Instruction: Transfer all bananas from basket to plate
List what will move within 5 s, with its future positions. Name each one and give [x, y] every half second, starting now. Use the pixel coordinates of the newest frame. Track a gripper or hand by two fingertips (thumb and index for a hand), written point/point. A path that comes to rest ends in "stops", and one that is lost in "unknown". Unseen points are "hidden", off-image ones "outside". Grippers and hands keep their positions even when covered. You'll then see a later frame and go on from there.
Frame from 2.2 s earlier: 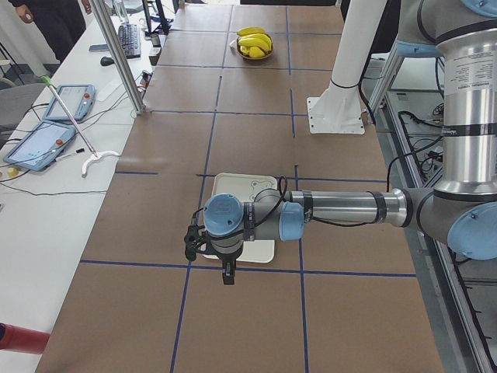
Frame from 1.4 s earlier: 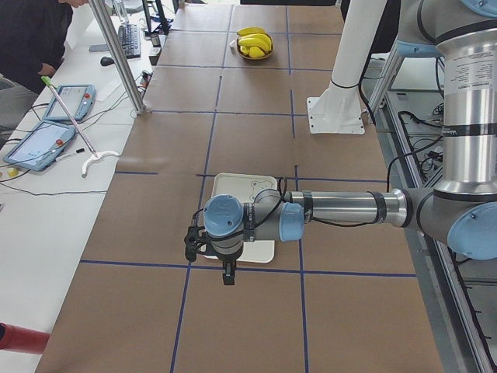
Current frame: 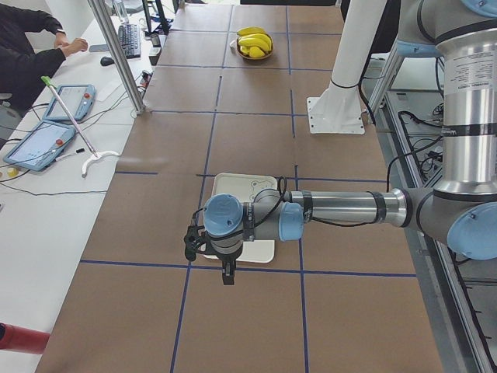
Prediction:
hand on the left: [66, 44]/[68, 47] [72, 47]/[72, 52] [67, 52]/[64, 57] [61, 54]/[57, 59] stops
hand on the right: [82, 41]/[88, 45] [97, 45]/[102, 47] [103, 46]/[108, 48] stops
robot's left gripper: [231, 277]/[232, 247] [230, 276]/[232, 246] [230, 276]/[232, 246] [231, 276]/[232, 246] [231, 276]/[232, 246] [231, 275]/[232, 246] [230, 274]/[232, 245] [230, 271]/[232, 241] [230, 268]/[231, 239] [228, 264]/[230, 235] [226, 258]/[228, 228]
robot's right gripper: outside outside [253, 3]/outside [257, 17]/[254, 11] [261, 26]/[257, 19] [262, 31]/[258, 24] [261, 33]/[258, 26] [260, 35]/[256, 28] [258, 34]/[256, 31] [254, 21]/[253, 19] [245, 2]/outside

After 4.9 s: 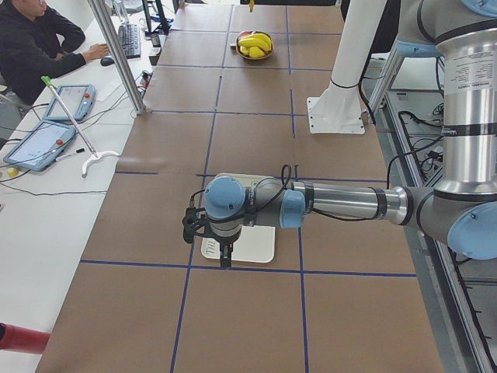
yellow banana: hidden [222, 2] [223, 29] [239, 54] [252, 69] [254, 72] [257, 74] [258, 75] [259, 76] [256, 91] [245, 132]
robot's left gripper: [227, 259]/[229, 230] [223, 251]/[225, 222] [211, 221]/[213, 194] [207, 167]/[207, 144] [226, 116]/[221, 95] [241, 84]/[235, 64] [251, 80]/[245, 60] [255, 78]/[251, 62] [252, 74]/[250, 66] [247, 81]/[244, 74] [225, 110]/[223, 103]
robot's right gripper: [248, 4]/[246, 2] [231, 7]/[230, 5] [233, 37]/[233, 36] [252, 68]/[252, 67] [262, 77]/[262, 77] [265, 79]/[264, 79] [266, 79]/[265, 79] [267, 79]/[266, 79] [268, 79]/[267, 80] [270, 73]/[268, 74] [269, 64]/[267, 66]

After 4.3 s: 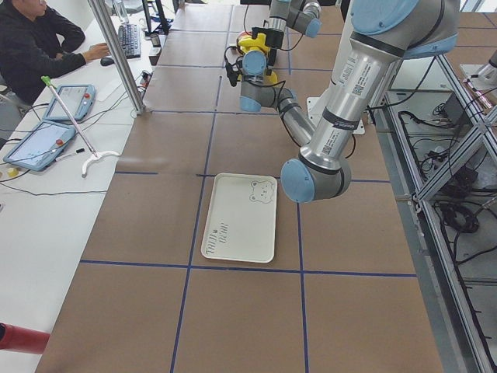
yellow banana: [260, 77] [249, 118] [238, 160] [233, 191] [236, 210] [238, 230] [238, 236] stops
robot's left gripper: [251, 77]/[249, 70] [232, 97]/[230, 90] [221, 151]/[218, 145] [229, 207]/[228, 200] [231, 236]/[230, 229] [230, 237]/[228, 218] [222, 201]/[219, 181] [226, 162]/[221, 144] [239, 140]/[232, 124] [243, 137]/[236, 121] [243, 136]/[236, 120]
robot's right gripper: [269, 76]/[267, 77] [270, 67]/[268, 69] [262, 59]/[261, 60] [254, 57]/[254, 57] [253, 57]/[254, 57] [250, 54]/[251, 53] [256, 47]/[255, 41] [261, 35]/[258, 28] [261, 32]/[258, 27] [261, 36]/[260, 31] [262, 38]/[261, 32]

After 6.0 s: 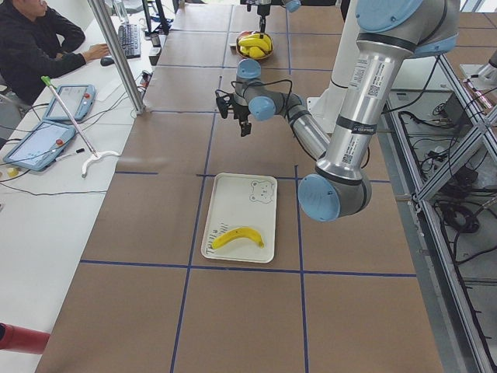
bright yellow banana: [257, 38] [250, 40] [243, 43] [237, 45] [242, 54] [249, 65] [255, 75] [255, 80] [253, 84] [251, 91] [246, 130]
robot's left gripper: [243, 136]/[236, 120] [243, 135]/[236, 119] [242, 132]/[236, 116] [240, 120]/[235, 102] [242, 100]/[236, 81] [247, 86]/[242, 67] [247, 83]/[242, 64] [248, 79]/[245, 67] [248, 78]/[246, 71] [240, 93]/[238, 87] [239, 132]/[237, 126]
robot's right gripper: [261, 39]/[261, 36] [258, 25]/[258, 24] [251, 12]/[250, 12] [243, 43]/[243, 42] [254, 70]/[254, 69] [260, 75]/[260, 75] [261, 74]/[261, 74] [262, 74]/[261, 74] [263, 71]/[262, 71] [264, 65]/[262, 66] [261, 61]/[259, 61]

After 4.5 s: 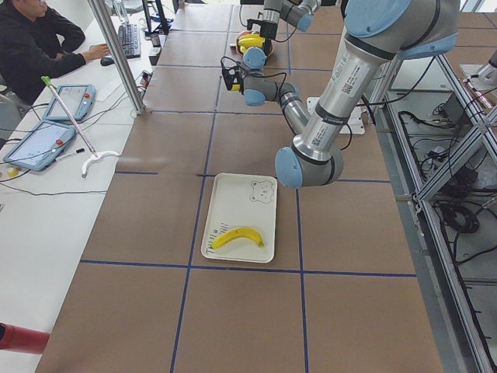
bright yellow banana: [251, 89] [246, 128] [242, 167] [237, 206] [238, 217] [238, 223] stops
robot's left gripper: [240, 92]/[238, 85] [239, 129]/[237, 124] [235, 179]/[234, 173] [228, 211]/[228, 205] [228, 222]/[227, 215] [231, 226]/[228, 211] [231, 195]/[228, 177] [233, 161]/[229, 143] [235, 153]/[231, 135] stops
robot's right gripper: [264, 66]/[262, 66] [261, 61]/[260, 61] [259, 60]/[258, 60] [259, 61]/[258, 60] [259, 61]/[258, 60] [259, 60]/[258, 60] [257, 54]/[258, 51] [260, 42]/[260, 36] [263, 41]/[262, 34] [263, 46]/[261, 37] [262, 47]/[261, 39]

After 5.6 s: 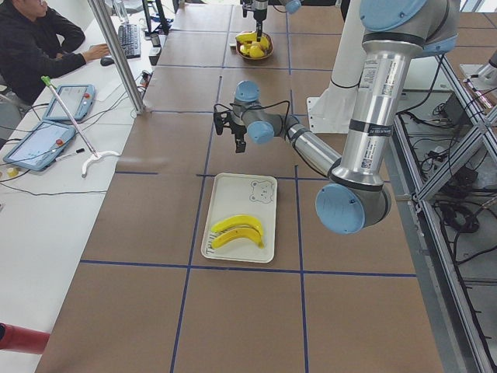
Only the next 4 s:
yellow banana: [252, 39] [247, 22] [249, 35] [252, 53] [256, 69] [259, 71] [261, 72] [258, 73] [256, 73]
robot's left gripper: [238, 152]/[234, 134] [239, 151]/[235, 133] [238, 129]/[234, 112] [237, 107]/[231, 87] [237, 88]/[232, 68] [246, 79]/[241, 60] [253, 76]/[248, 57] [251, 70]/[248, 63] [241, 77]/[239, 69]
robot's right gripper: [259, 42]/[258, 38] [253, 24]/[252, 22] [246, 34]/[245, 34] [250, 57]/[250, 56] [262, 69]/[262, 69] [266, 71]/[266, 71] [266, 71]/[266, 70] [266, 67]/[265, 67] [269, 59]/[267, 60]

